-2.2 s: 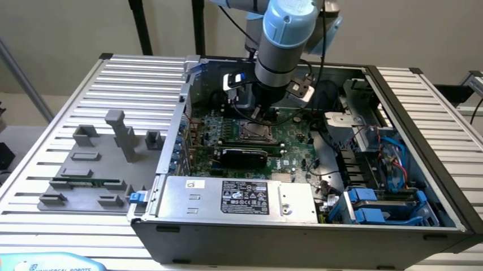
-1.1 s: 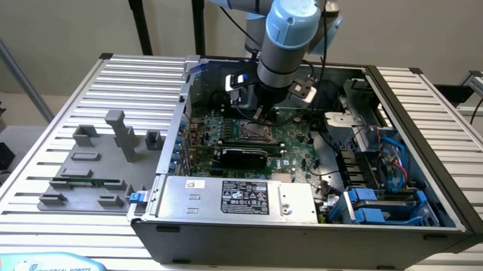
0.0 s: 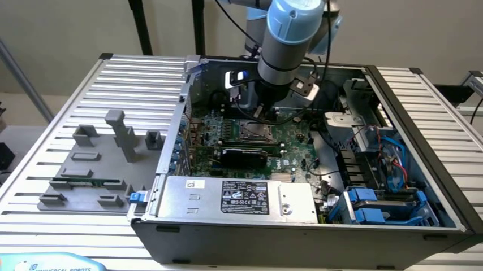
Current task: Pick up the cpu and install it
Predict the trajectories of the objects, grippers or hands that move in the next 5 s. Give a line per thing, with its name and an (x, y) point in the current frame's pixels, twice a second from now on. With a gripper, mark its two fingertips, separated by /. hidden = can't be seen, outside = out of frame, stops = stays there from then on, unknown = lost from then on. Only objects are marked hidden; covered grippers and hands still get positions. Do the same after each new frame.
gripper: (262, 118)/(262, 118) (261, 119)/(261, 118) (260, 119)/(261, 119) (259, 120)/(259, 120) (256, 122)/(256, 121) (256, 124)/(256, 123) (257, 125)/(257, 125) (256, 127)/(256, 127) (253, 130)/(253, 130) (247, 130)/(247, 130) (243, 130)/(243, 130)

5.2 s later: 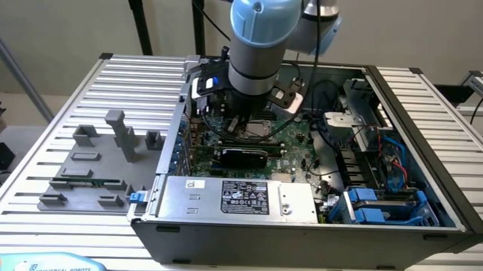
gripper: (242, 129)/(242, 129) (241, 130)/(241, 130) (238, 132)/(238, 132) (236, 134)/(237, 134) (236, 135)/(236, 135) (236, 137)/(236, 137) (235, 137)/(235, 136) (235, 136)/(235, 136) (235, 135)/(235, 135) (235, 131)/(236, 130) (236, 129)/(236, 129)

